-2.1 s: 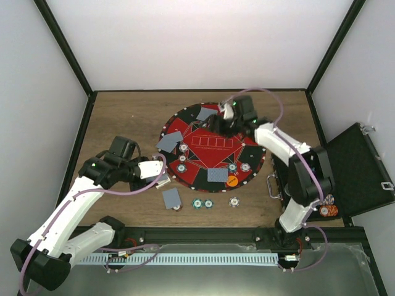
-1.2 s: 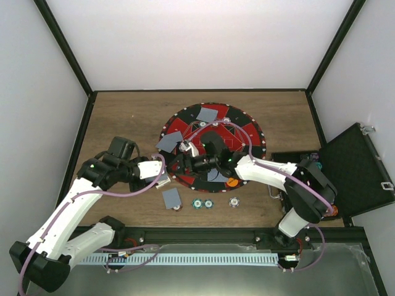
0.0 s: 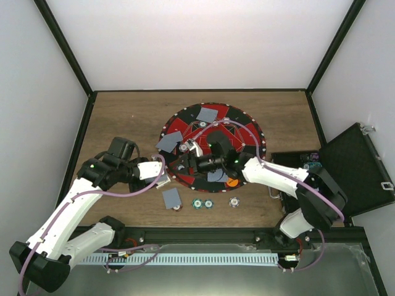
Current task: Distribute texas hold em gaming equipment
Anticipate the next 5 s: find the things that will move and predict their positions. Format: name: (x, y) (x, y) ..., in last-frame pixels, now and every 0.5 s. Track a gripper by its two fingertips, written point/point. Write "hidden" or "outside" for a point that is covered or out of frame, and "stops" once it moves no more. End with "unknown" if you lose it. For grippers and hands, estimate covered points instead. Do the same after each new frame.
blue-backed playing card: (157, 173) (157, 173) (161, 173) (170, 173) (188, 172) (216, 172) (225, 176) (228, 177) stops
robot's right gripper: (169, 170)/(178, 173) (155, 172)/(162, 176) (153, 173)/(159, 178) (165, 172)/(169, 174) (181, 169)/(181, 169) (215, 168)/(215, 168) (223, 174)/(224, 174) (229, 167)/(238, 169) (215, 152)/(229, 156) (170, 168)/(180, 171) (157, 173)/(167, 177)

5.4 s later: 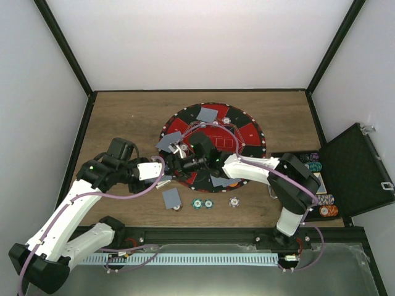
red hearts playing card: (161, 174) (170, 173) (180, 167) (197, 142) hidden hidden hidden hidden (199, 148) stops
robot's right gripper: (155, 174)/(163, 178) (165, 173)/(170, 176) (176, 167)/(176, 167) (196, 139)/(196, 139) (195, 132)/(195, 132) (194, 146)/(198, 138) (193, 150)/(205, 132) (196, 122)/(216, 117) (169, 162)/(179, 163) (164, 169)/(172, 172) (159, 176)/(167, 179)

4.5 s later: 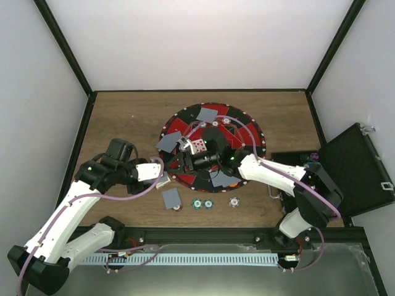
red hearts playing card: (158, 175) (158, 174) (158, 174) (162, 174) (168, 173) (179, 164) (196, 134) hidden hidden hidden (212, 146)
robot's right gripper: (164, 169)/(172, 172) (160, 176)/(167, 179) (150, 175)/(156, 177) (155, 175)/(158, 176) (161, 174)/(163, 175) (176, 164)/(176, 164) (198, 132)/(198, 132) (206, 130)/(206, 130) (208, 146)/(213, 138) (205, 156)/(215, 143) (190, 138)/(205, 131)

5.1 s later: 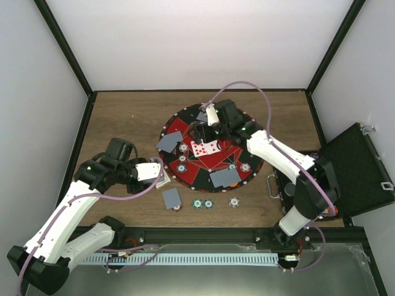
red hearts playing card: (156, 174) (156, 174) (156, 174) (157, 173) (160, 173) (171, 170) (194, 146) (212, 129) (217, 131) hidden hidden
robot's right gripper: (187, 135)/(203, 130) (168, 167)/(177, 168) (159, 172)/(166, 175) (150, 177)/(157, 180) (159, 172)/(164, 174) (168, 169)/(168, 169) (192, 146)/(192, 146) (211, 128)/(211, 128) (215, 138)/(216, 136) (213, 155)/(219, 143) (210, 152)/(221, 139)

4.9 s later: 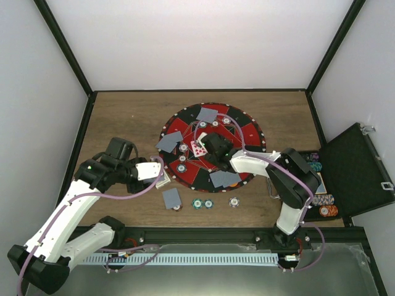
robot's right gripper: (212, 153)/(222, 140) (213, 161)/(223, 149) (216, 157)/(228, 146) (217, 152)/(229, 142) (225, 125)/(241, 125) (225, 144)/(237, 148) (223, 145)/(234, 149) (220, 140)/(230, 144) (219, 135)/(229, 139) (186, 152)/(198, 155) (162, 175)/(171, 176)

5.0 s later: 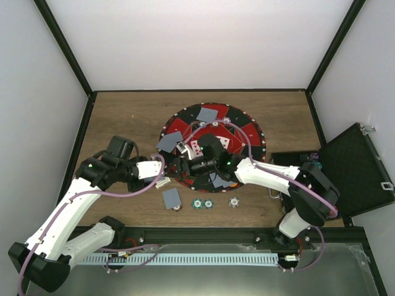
blue-backed playing card: (156, 173) (156, 173) (156, 173) (163, 172) (170, 170) (180, 165) (206, 148) (228, 136) (234, 138) stops
robot's right gripper: (162, 174)/(171, 176) (155, 175)/(163, 178) (149, 174)/(155, 177) (158, 172)/(163, 174) (165, 168)/(166, 169) (174, 165)/(174, 165) (206, 145)/(206, 145) (227, 134)/(227, 134) (233, 134)/(241, 138) (220, 121)/(235, 126) (175, 154)/(186, 157)

